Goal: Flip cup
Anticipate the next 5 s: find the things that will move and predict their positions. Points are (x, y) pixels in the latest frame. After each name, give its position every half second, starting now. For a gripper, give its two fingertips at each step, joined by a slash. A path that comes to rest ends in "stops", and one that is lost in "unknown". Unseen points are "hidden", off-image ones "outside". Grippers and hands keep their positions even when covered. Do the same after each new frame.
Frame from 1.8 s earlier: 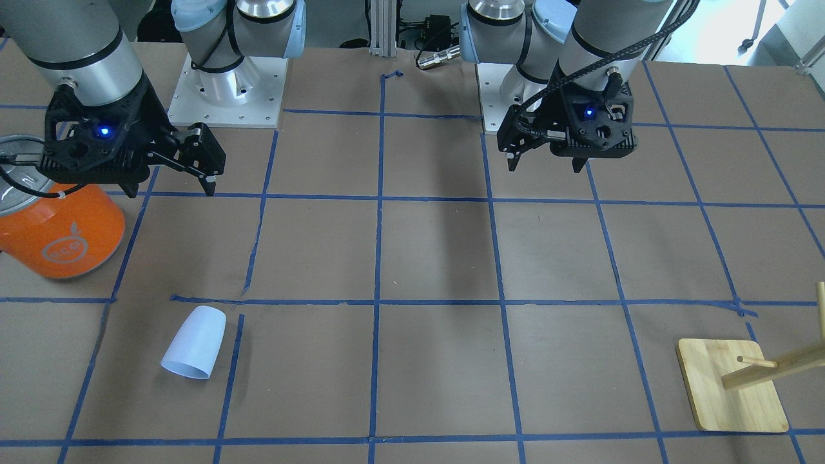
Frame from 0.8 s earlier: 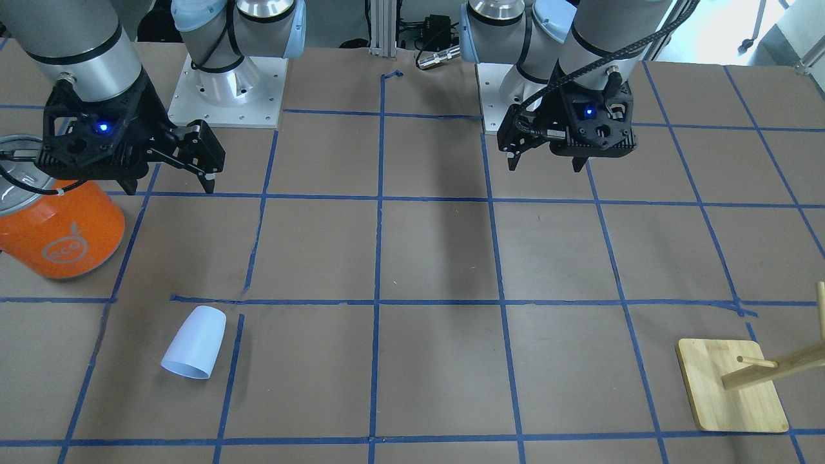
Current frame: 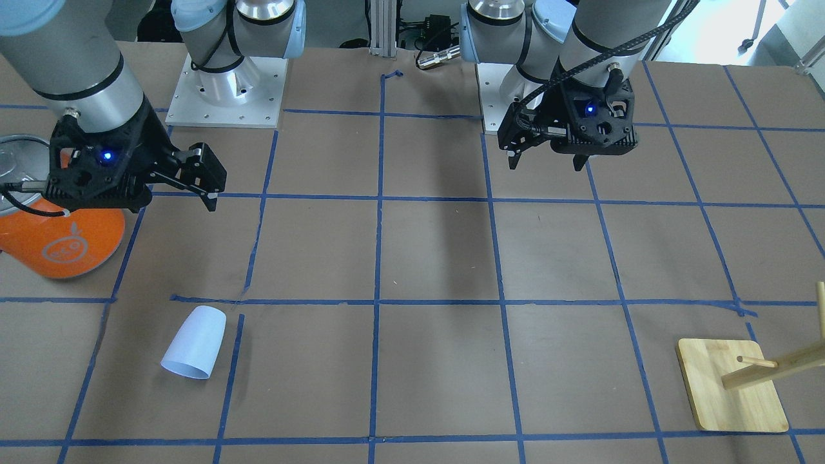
light blue cup: (195, 343) (195, 343) (195, 343) (195, 343) (200, 343) (203, 343) (204, 343) (255, 342) (310, 340) (364, 339) (383, 331)
robot's right gripper: (211, 206)/(142, 207) (212, 282)/(149, 282) (222, 321)/(166, 322) (227, 335)/(174, 335) (226, 347)/(184, 347) (208, 348)/(196, 348) (202, 339)/(190, 344) (238, 330)/(230, 340) (314, 329)/(311, 340) (391, 331)/(390, 342) (413, 326)/(412, 337)

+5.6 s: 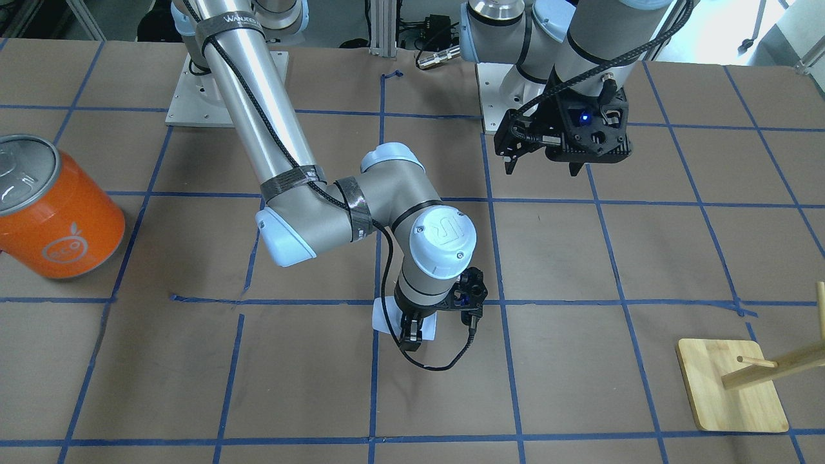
robot's left gripper: (568, 172)/(509, 171) (568, 172)/(509, 171) (568, 172)/(509, 171) (568, 173)/(509, 171) (569, 186)/(512, 185) (570, 222)/(515, 222) (554, 255)/(502, 253) (521, 279)/(474, 275) (495, 297)/(453, 291) (481, 321)/(447, 313) (457, 318)/(429, 307)
robot's right gripper: (406, 310)/(405, 320) (404, 304)/(403, 314) (419, 281)/(413, 323) (406, 285)/(395, 332) (325, 261)/(290, 311) (197, 228)/(125, 267) (162, 239)/(82, 239) (180, 213)/(114, 197) (194, 199)/(133, 184) (204, 184)/(143, 170) (206, 181)/(145, 167)

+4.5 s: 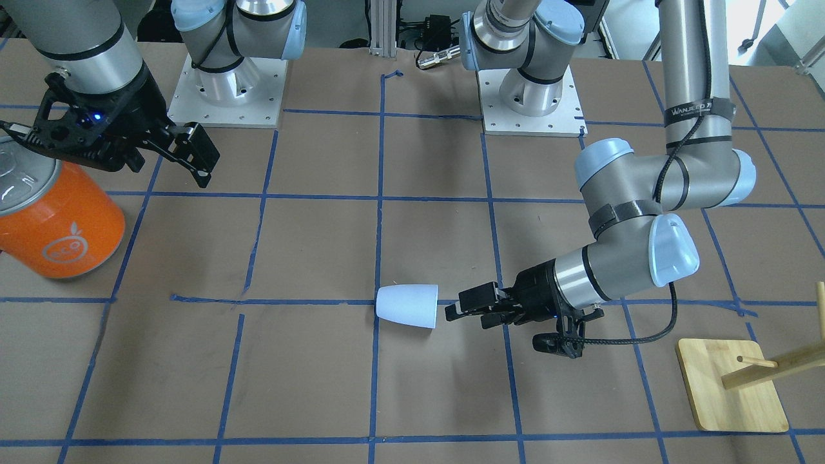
light blue cup: (407, 305) (407, 305) (407, 305) (407, 305) (435, 316) (474, 330) (514, 344) (593, 372) (592, 369) stops
robot's left gripper: (480, 322)/(446, 314) (456, 317)/(428, 307) (441, 307)/(414, 296) (416, 298)/(392, 287) (409, 305)/(404, 302) (422, 313)/(419, 312) (488, 334)/(484, 334) (574, 368)/(569, 368) (584, 371)/(580, 372) (576, 367)/(571, 368) (593, 362)/(557, 368)

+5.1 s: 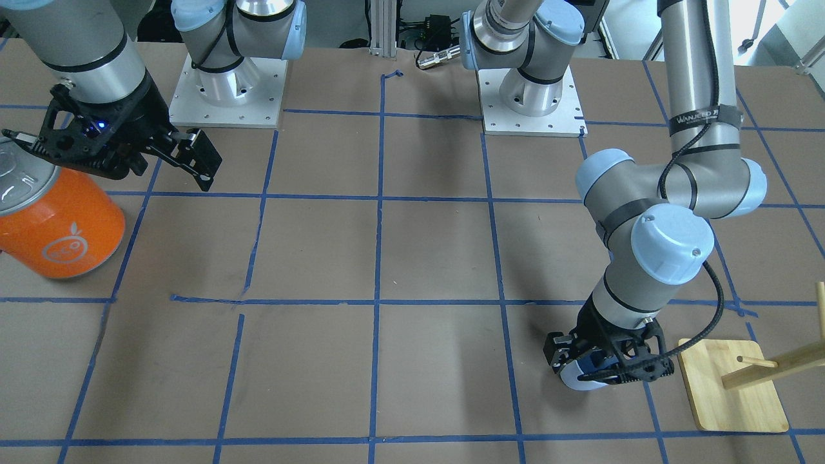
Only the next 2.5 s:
robot's left gripper: (600, 357)/(555, 365) (595, 289)/(538, 294) (569, 189)/(511, 189) (558, 162)/(501, 162) (578, 175)/(517, 176) (577, 176)/(517, 178)

